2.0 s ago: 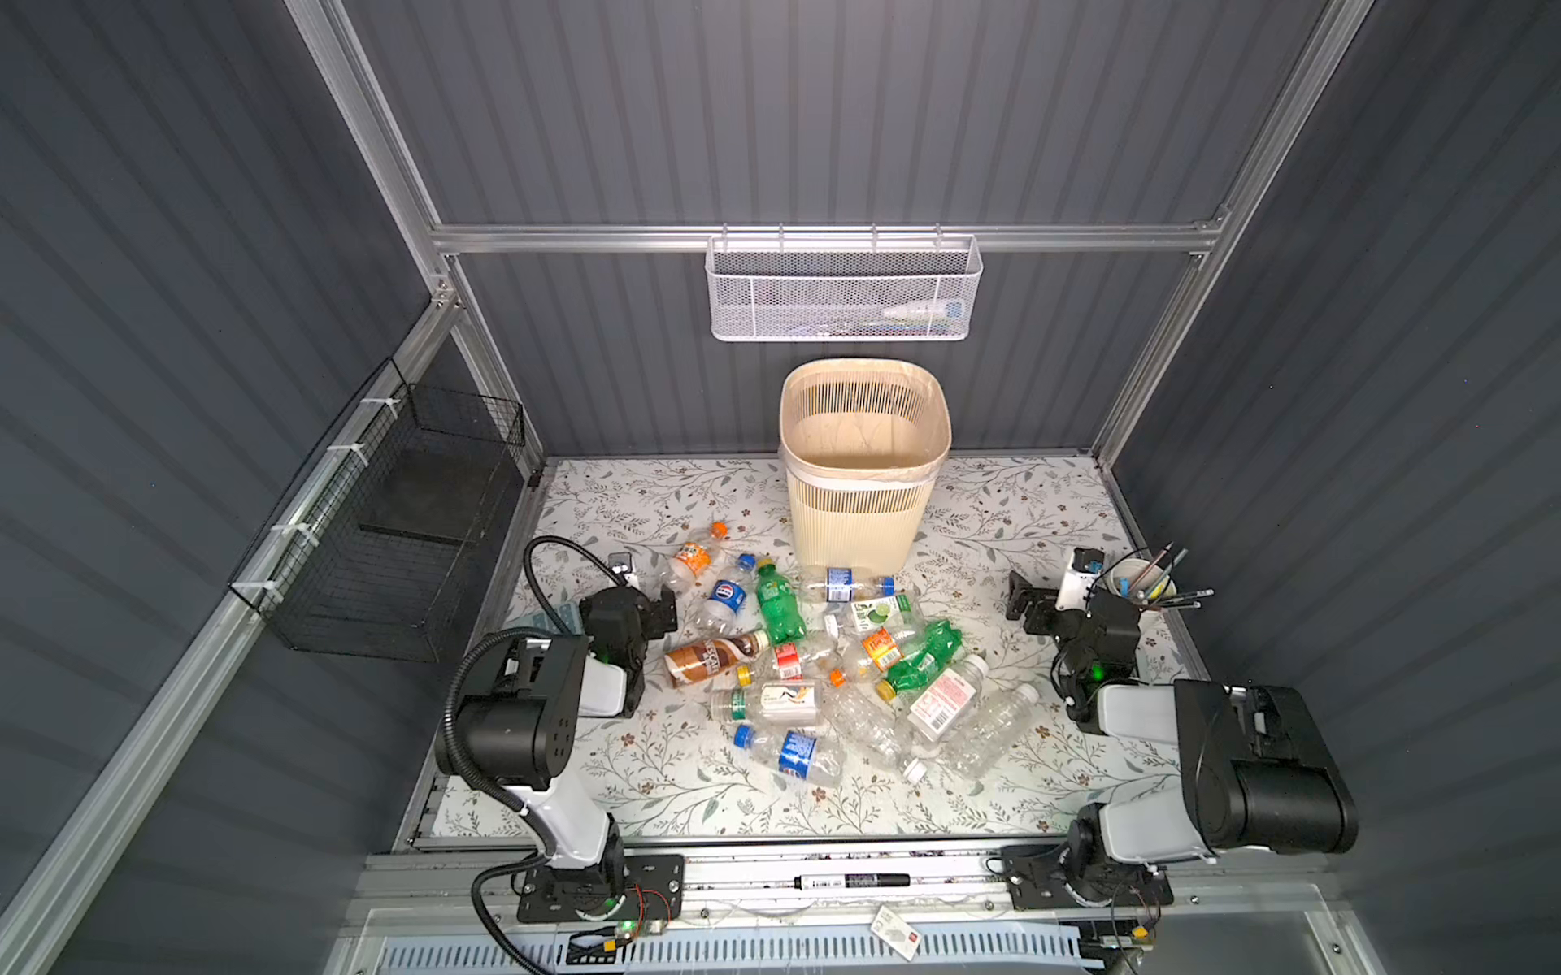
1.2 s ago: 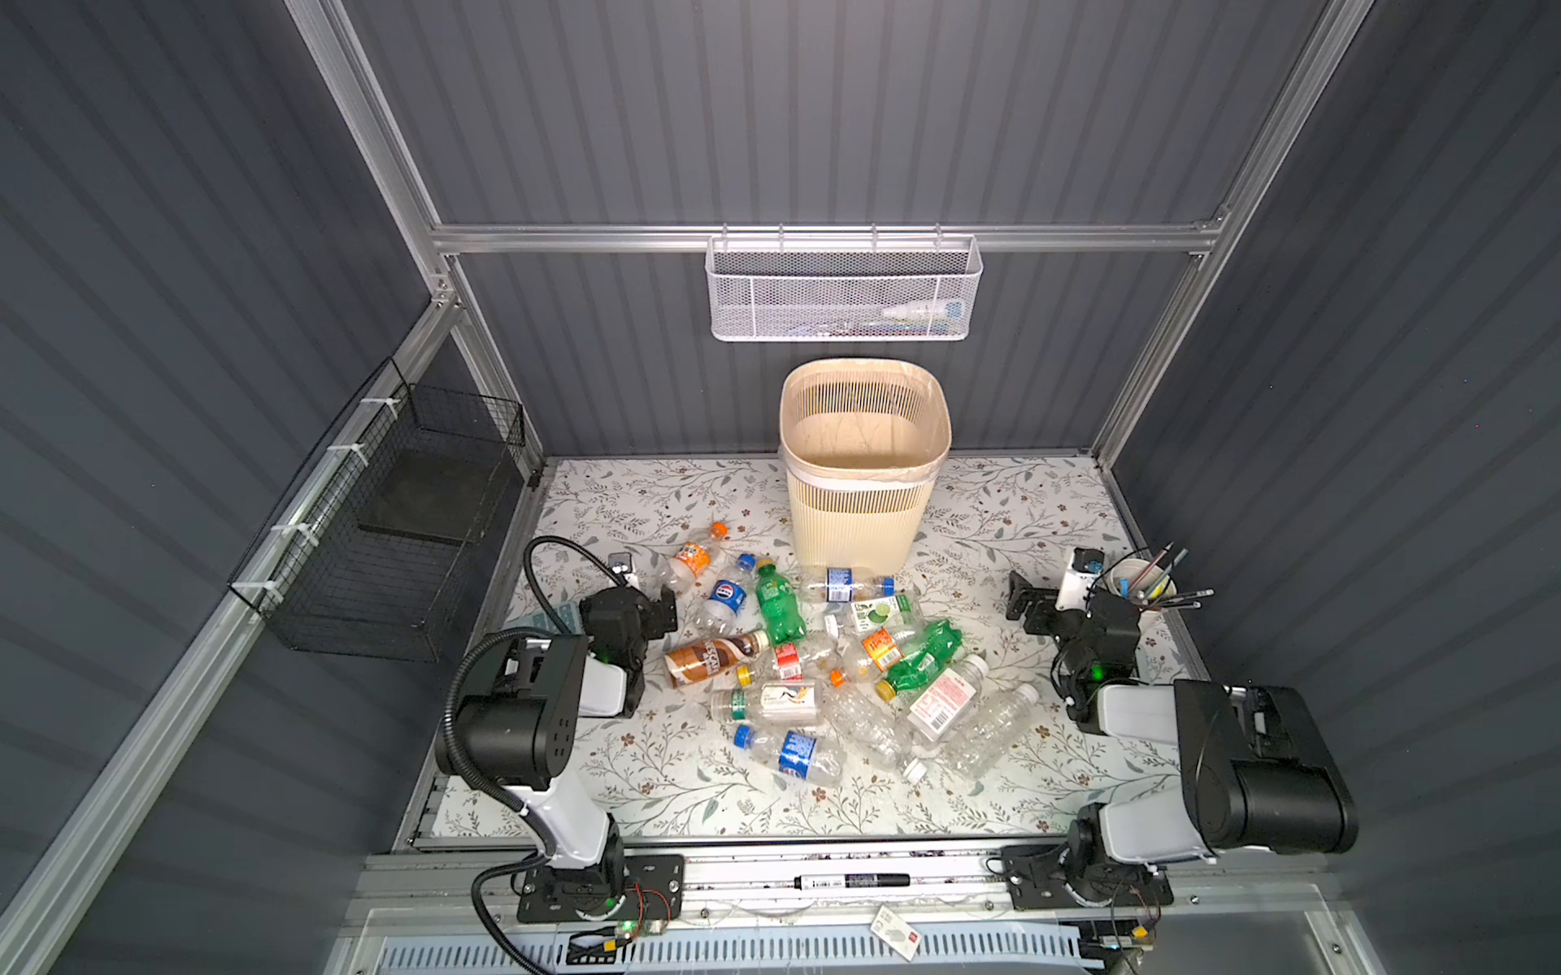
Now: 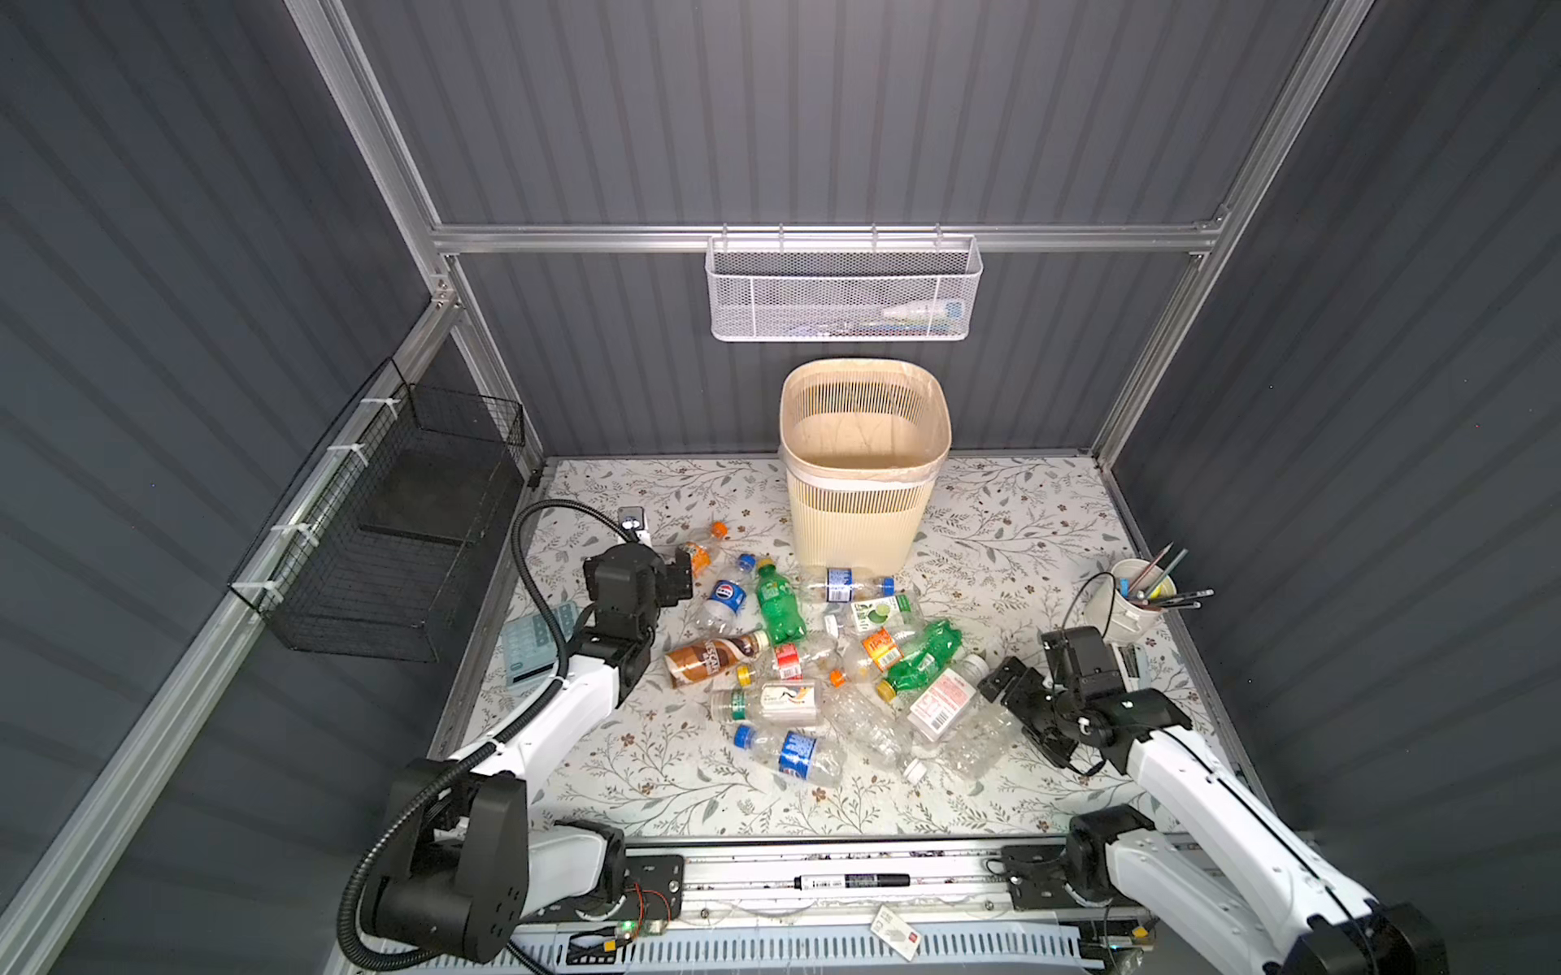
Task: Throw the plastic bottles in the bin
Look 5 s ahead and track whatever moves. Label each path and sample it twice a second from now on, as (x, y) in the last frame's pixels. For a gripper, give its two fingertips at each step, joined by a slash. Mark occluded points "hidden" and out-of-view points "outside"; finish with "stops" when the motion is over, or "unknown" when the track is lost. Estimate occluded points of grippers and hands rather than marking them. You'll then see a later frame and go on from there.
large clear plastic bottle: (988, 734) (983, 734) (981, 737) (1049, 632) (1151, 473) (895, 405) hidden hidden hidden hidden hidden
orange-capped bottle with orange label: (698, 556) (698, 556) (698, 556) (698, 556) (698, 556) (698, 556) (698, 556) (698, 556) (698, 556) (697, 552) (696, 525)
robot's left gripper: (614, 554)/(676, 551) (611, 555)/(674, 551) (606, 553)/(670, 549) (607, 558)/(670, 554) (608, 564)/(671, 558) (612, 578)/(675, 573) (620, 560)/(682, 560) (652, 548)/(708, 562) (667, 552)/(716, 571) (674, 556)/(709, 571) (676, 538)/(698, 545)
robot's right gripper: (984, 682)/(1028, 726) (976, 682)/(1013, 723) (984, 698)/(1012, 727) (1002, 686)/(1028, 710) (1144, 448)/(1177, 467) (922, 371)/(971, 389) (1062, 431)/(1123, 453) (1020, 621)/(1069, 655) (1006, 622)/(1051, 653) stops

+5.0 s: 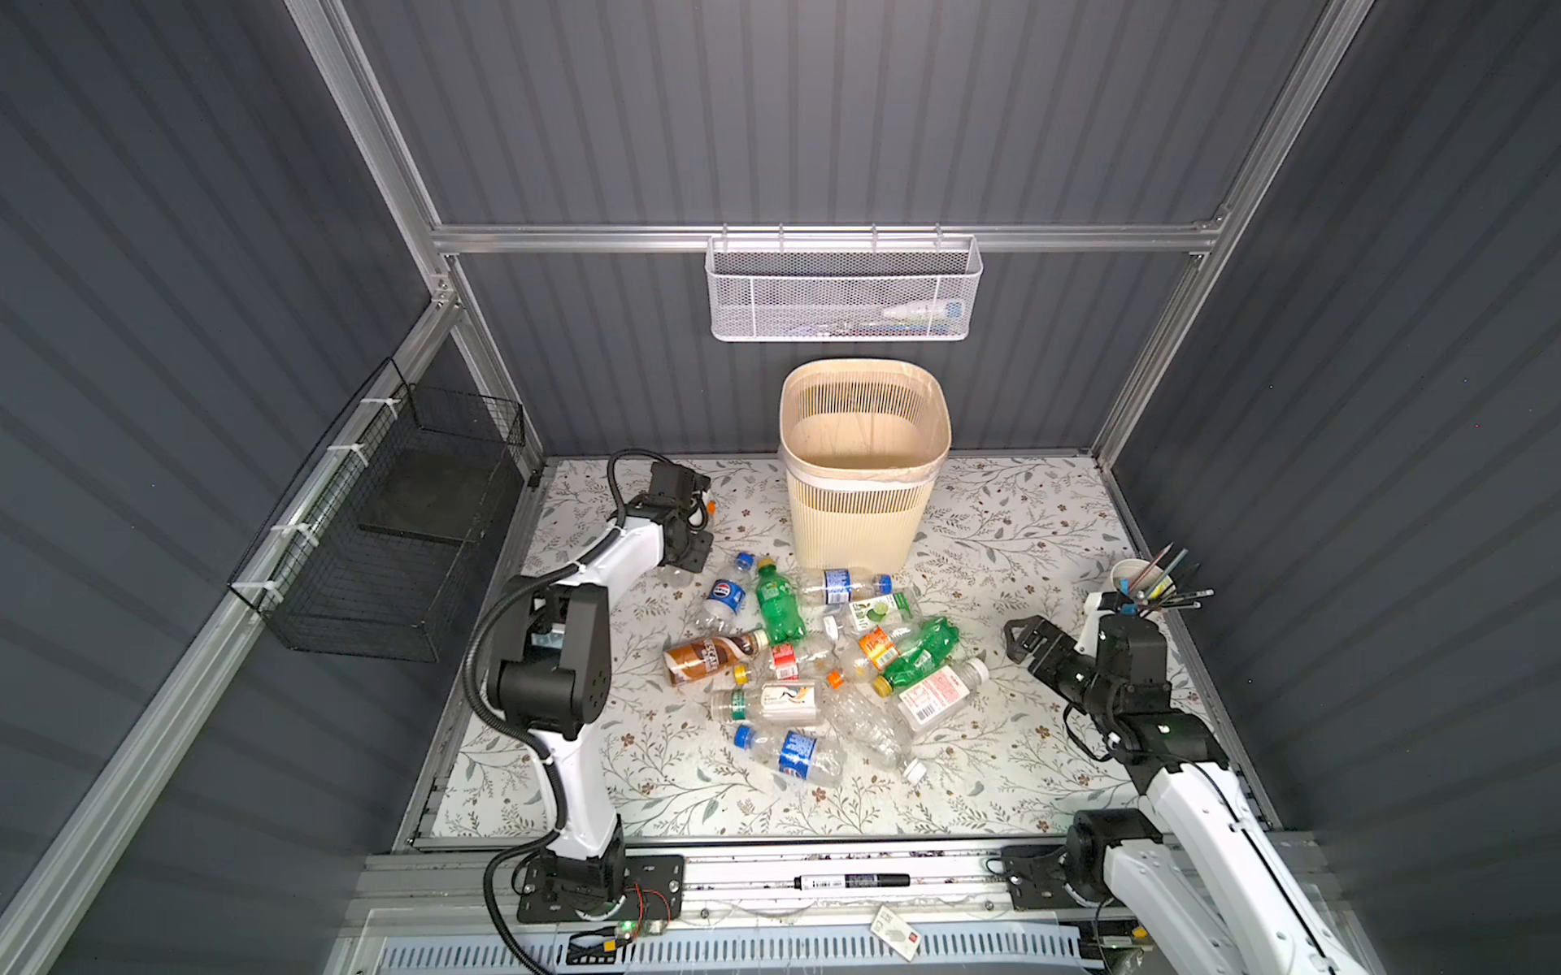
orange-capped bottle with orange label: (690, 531) (784, 429) (854, 394) (868, 453) hidden hidden hidden hidden hidden hidden hidden
bottle with pink and white label: (937, 697) (937, 697) (937, 697) (937, 697) (937, 697) (935, 697) (932, 699) (942, 703) (975, 707) (973, 707) (985, 723)
robot's left gripper: (678, 545)/(699, 552) (635, 369)/(667, 373) (799, 405)/(859, 428) (715, 406)/(788, 423) (651, 530)/(721, 529) (633, 563)/(702, 560) (629, 573)/(698, 570) (625, 580)/(694, 578) stops
robot's right gripper: (1010, 624)/(1055, 655) (1031, 614)/(1078, 647) (1030, 603)/(1078, 636) (1025, 624)/(1067, 667) (965, 662)/(1009, 708) (940, 667)/(985, 713) (933, 669)/(975, 711) (948, 670)/(980, 703) (989, 679)/(1026, 722) (977, 677)/(1021, 727) (979, 692)/(1009, 724)

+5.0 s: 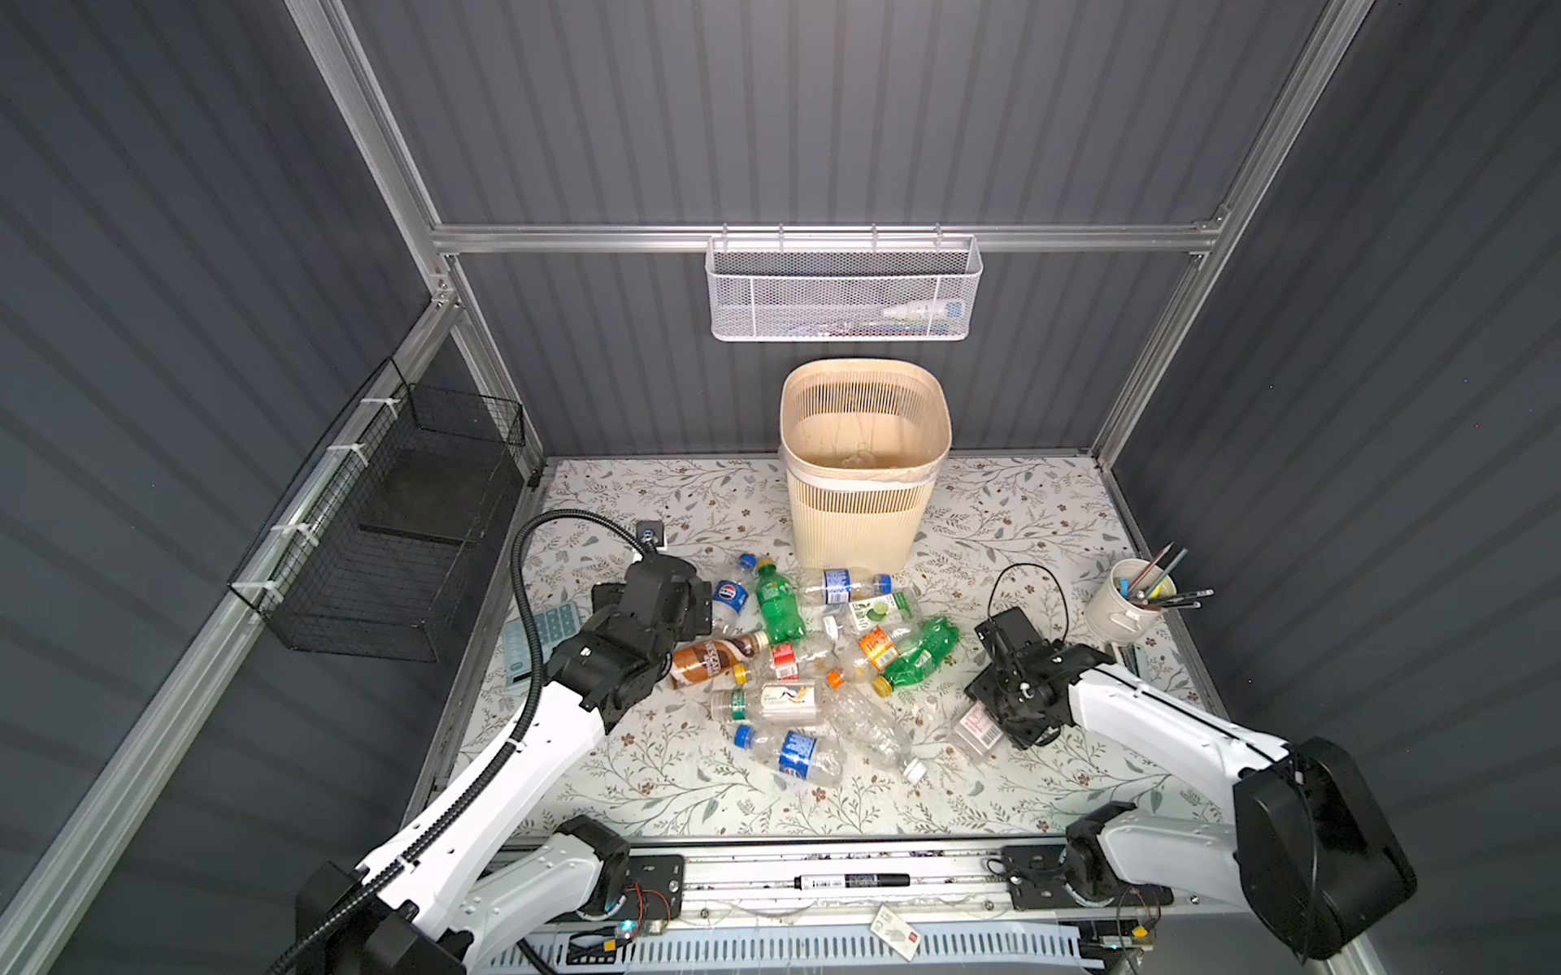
bottle with pink and white label: (985, 724) (1088, 556) (966, 327) hidden hidden hidden hidden hidden hidden hidden hidden
green bottle with yellow cap: (920, 653) (920, 653) (920, 653) (920, 653) (920, 653) (920, 653) (920, 653) (928, 656) (951, 660) (952, 665) (967, 661)
robot's left gripper: (625, 588)/(694, 587) (625, 596)/(693, 593) (636, 602)/(702, 598) (638, 606)/(704, 601) (660, 624)/(723, 632) stops
robot's right gripper: (980, 692)/(1008, 722) (1064, 527)/(1096, 554) (941, 306)/(979, 325) (986, 379)/(1046, 401) (1017, 570)/(1071, 601) (947, 640)/(995, 666) (930, 648)/(967, 678) (944, 647)/(969, 668) (985, 650)/(1016, 676) (955, 629)/(999, 666) (960, 644)/(987, 666)

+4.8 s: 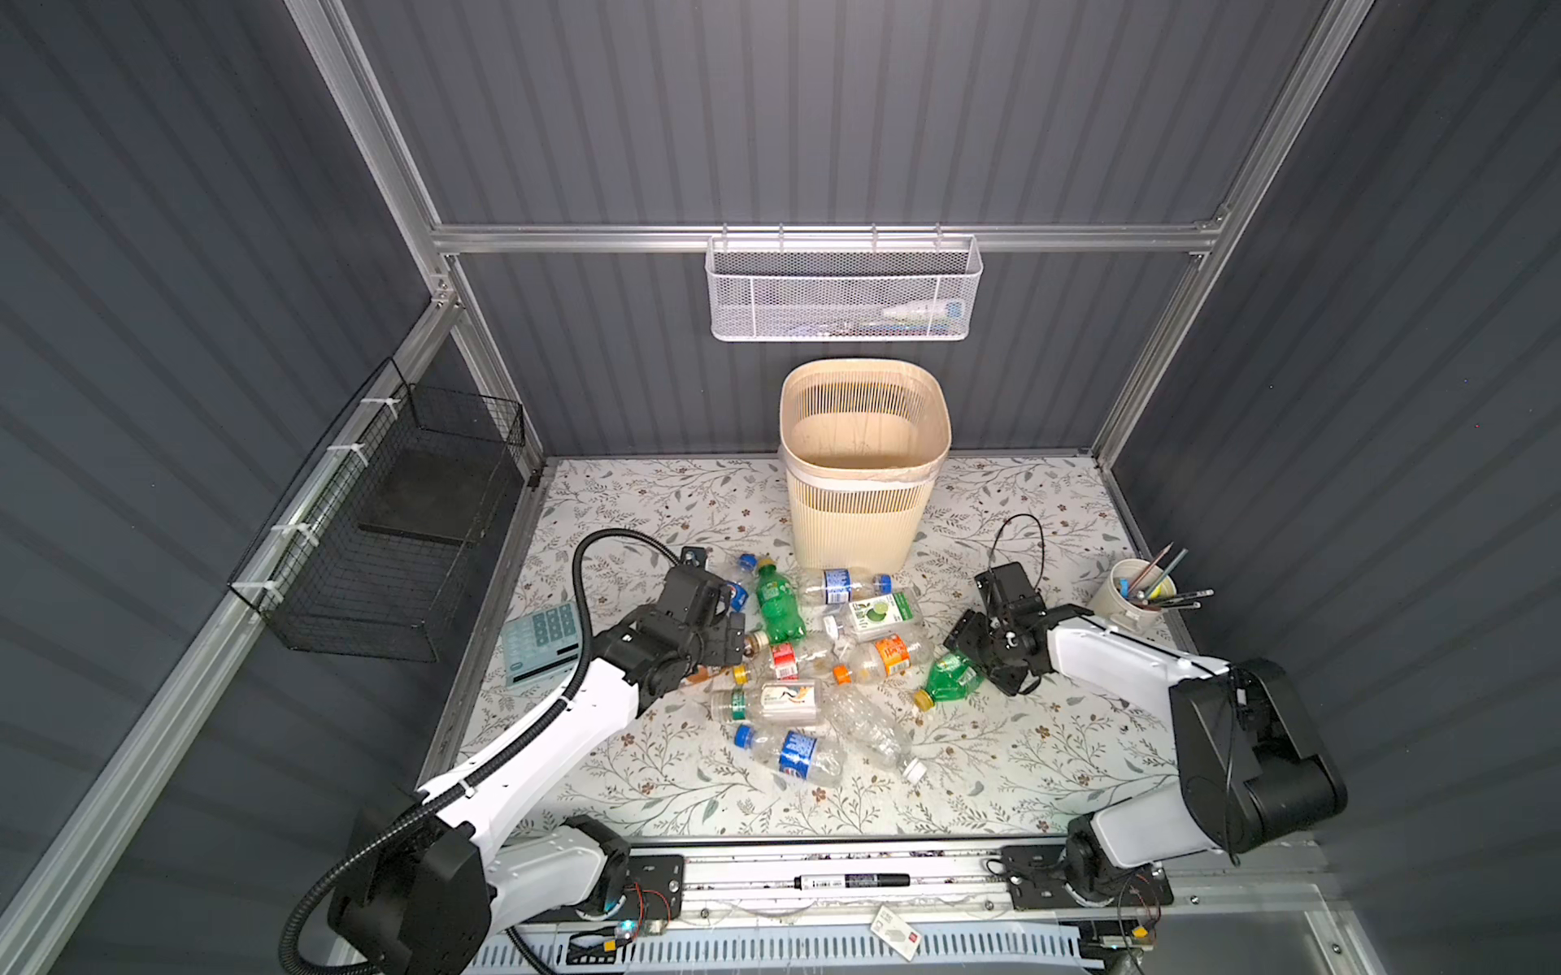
green bottle with yellow cap: (954, 673) (994, 636) (967, 491) (883, 424) hidden hidden hidden hidden hidden hidden hidden
clear bottle with white cap: (873, 729) (873, 729) (873, 729) (873, 729) (873, 729) (873, 729) (873, 729) (874, 732) (880, 741) (907, 691) (1078, 472)
robot's right gripper: (954, 639)/(991, 669) (984, 618)/(1011, 638) (1130, 429)/(1158, 452) (908, 366)/(959, 388) (979, 445)/(1035, 466) (872, 651)/(927, 641) (847, 720)/(894, 699) (844, 727)/(883, 707) (857, 742)/(893, 722) (866, 732)/(894, 717) (1025, 467)/(1066, 461)

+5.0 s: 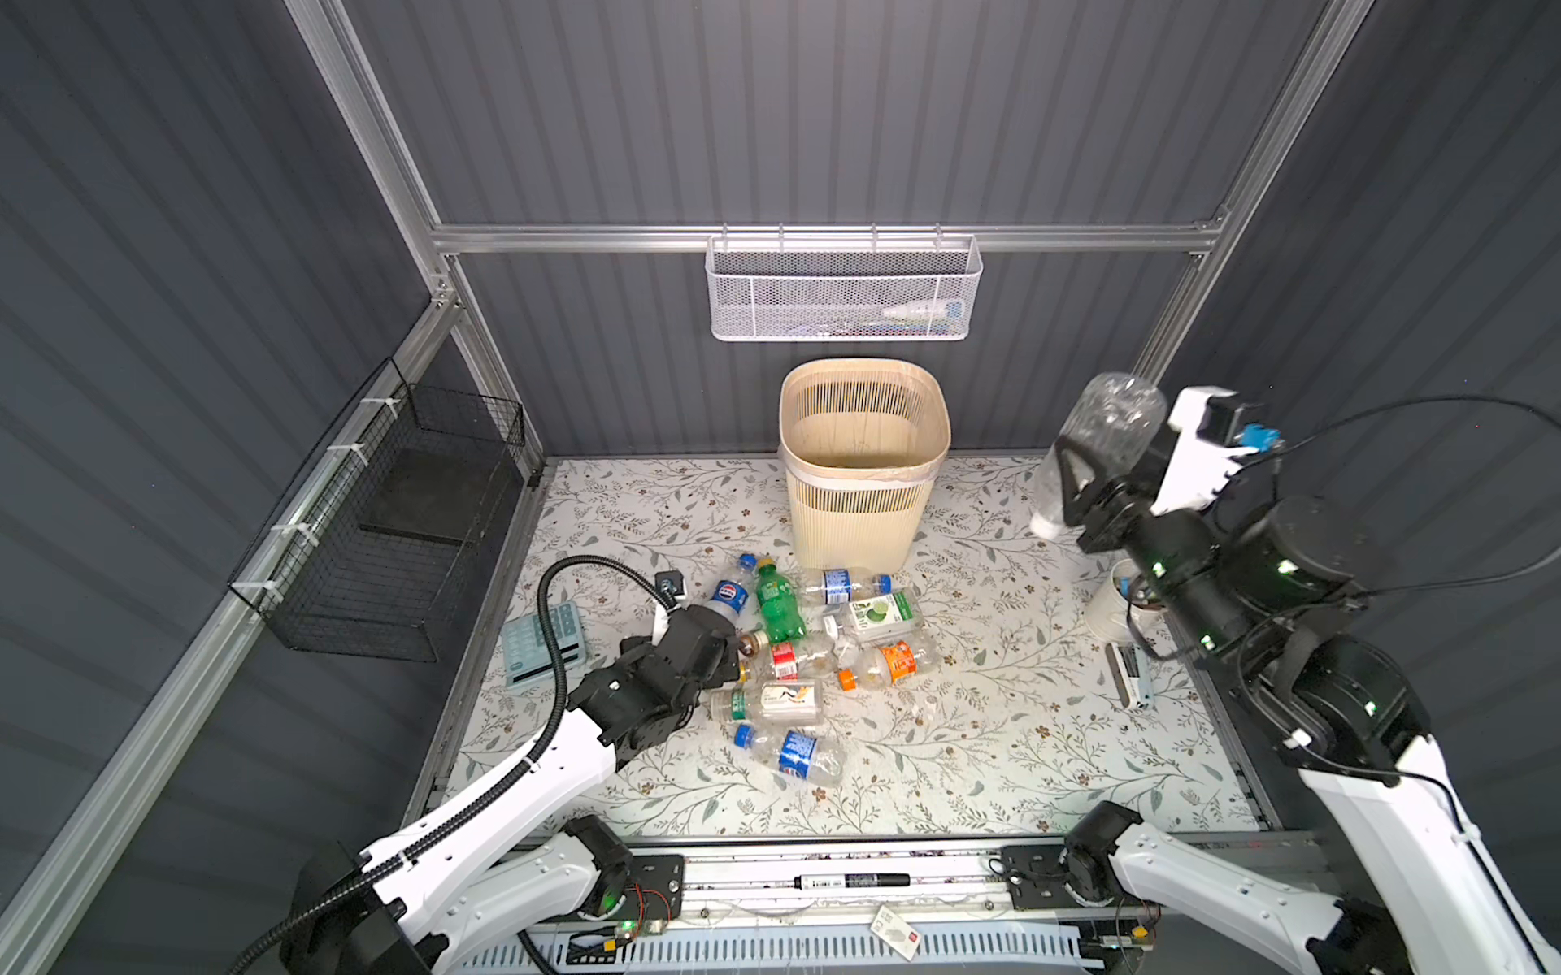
clear bottle with white cap: (1098, 448) (861, 405) (835, 439) (832, 444) (832, 444) (832, 444) (832, 444) (832, 444) (832, 444) (832, 444) hidden
blue-capped bottle with blue label: (793, 753) (793, 753) (793, 753) hidden hidden hidden hidden hidden hidden (860, 454) hidden
robot's left gripper: (657, 643)/(723, 636) (667, 643)/(733, 637) (751, 640)/(806, 683) (795, 706)/(809, 777) (804, 731)/(810, 797) (805, 728)/(809, 791) (808, 738)/(812, 789) (813, 750)/(816, 787) (839, 687)/(849, 721) (834, 421)/(867, 449) (844, 366)/(901, 398)
robot's right gripper: (1037, 449)/(1080, 443) (860, 367)/(917, 363) (988, 453)/(1053, 459) (1029, 580)/(1085, 604) (1030, 593)/(1085, 621) (1028, 600)/(1081, 628) (1028, 603)/(1080, 632) (1029, 605)/(1080, 634) (1028, 605)/(1078, 634) (1038, 586)/(1088, 614) (1036, 584)/(1087, 612)

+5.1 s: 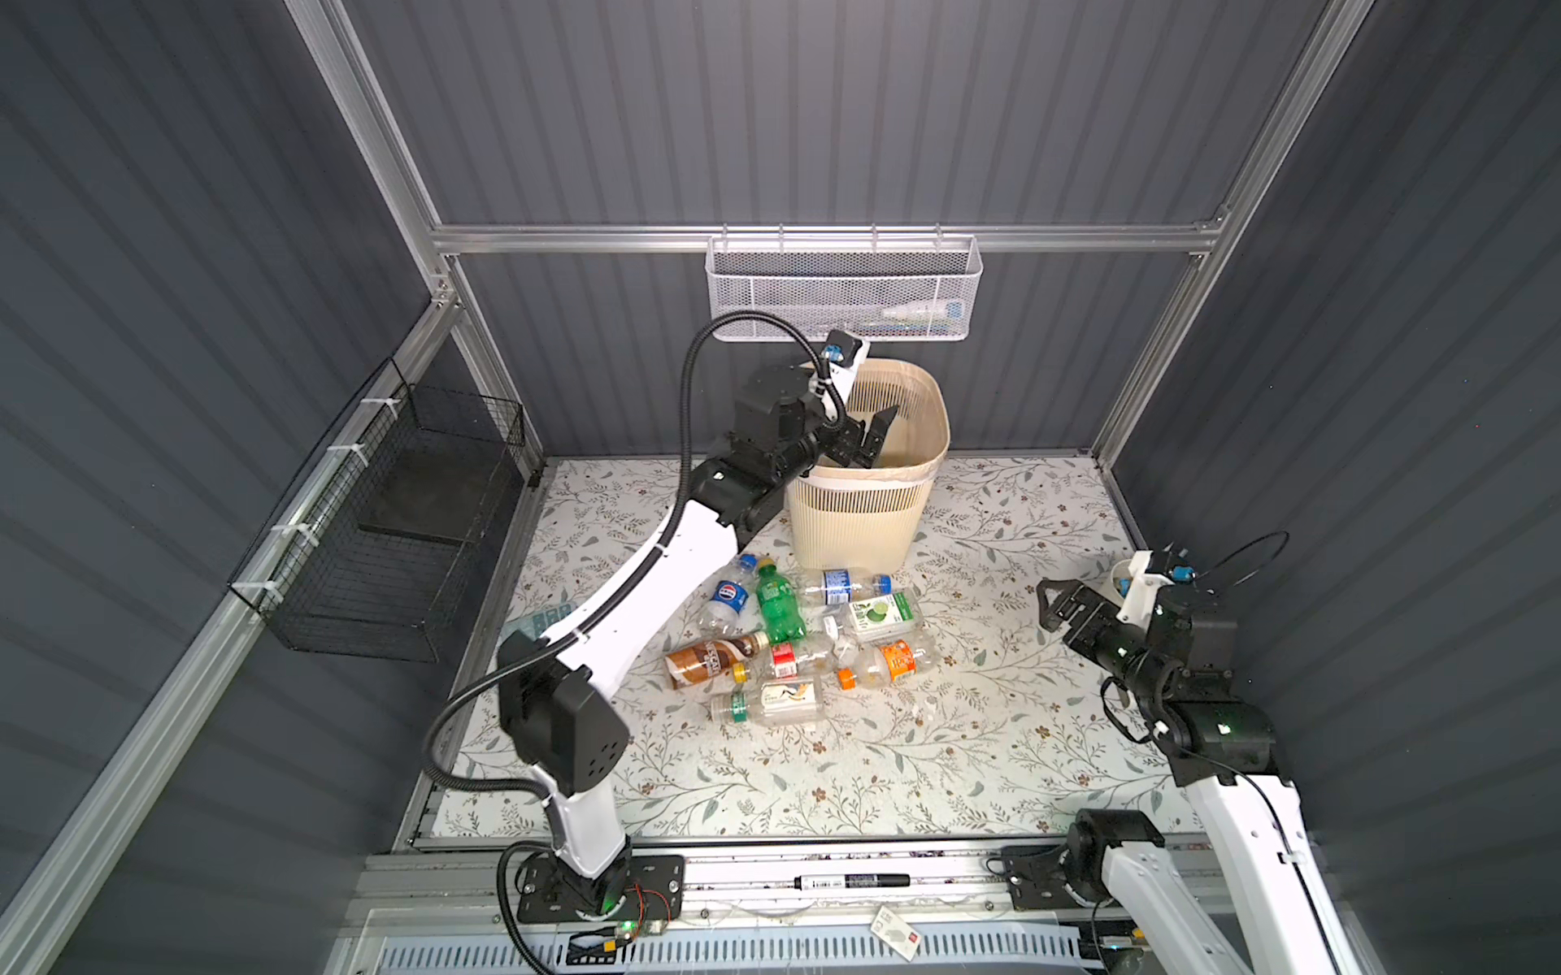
orange-capped bottle with orange label: (890, 663) (890, 663) (890, 663) (890, 663) (900, 668) (917, 678) (906, 531) (895, 385) (858, 458) (844, 456) (844, 456)
robot's left gripper: (831, 372)/(892, 404) (762, 371)/(835, 401) (707, 497)/(776, 516) (691, 546)/(758, 561) (686, 563)/(752, 579) (684, 568)/(750, 584) (684, 593)/(747, 611) (736, 629)/(788, 670) (762, 651)/(800, 706) (773, 687)/(797, 743) (785, 687)/(808, 738)
robot's right gripper: (1039, 585)/(1090, 615) (1013, 590)/(1056, 626) (915, 614)/(953, 654) (887, 632)/(924, 674) (891, 640)/(921, 672) (908, 647)/(929, 666) (1066, 462)/(1089, 475) (883, 335)/(927, 347) (978, 406)/(1033, 425) (1024, 560)/(1070, 594) (1027, 585)/(1071, 622)

